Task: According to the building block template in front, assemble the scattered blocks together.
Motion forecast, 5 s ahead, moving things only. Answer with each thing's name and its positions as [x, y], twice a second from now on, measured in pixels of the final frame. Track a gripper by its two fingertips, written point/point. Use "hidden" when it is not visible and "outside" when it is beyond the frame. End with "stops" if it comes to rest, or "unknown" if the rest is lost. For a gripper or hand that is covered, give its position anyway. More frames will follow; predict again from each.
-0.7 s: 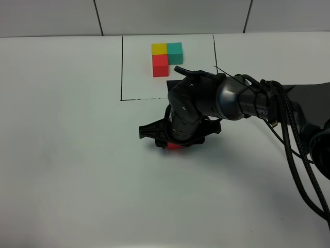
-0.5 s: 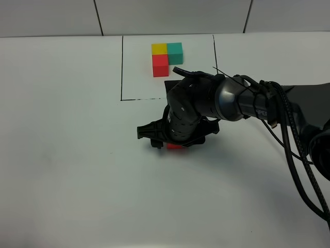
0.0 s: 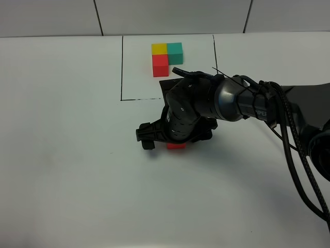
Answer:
black robot gripper: [151, 148]/[206, 138] [154, 137]/[215, 125] [199, 115]/[256, 106] [259, 89]/[310, 85] outside outside outside outside outside outside outside

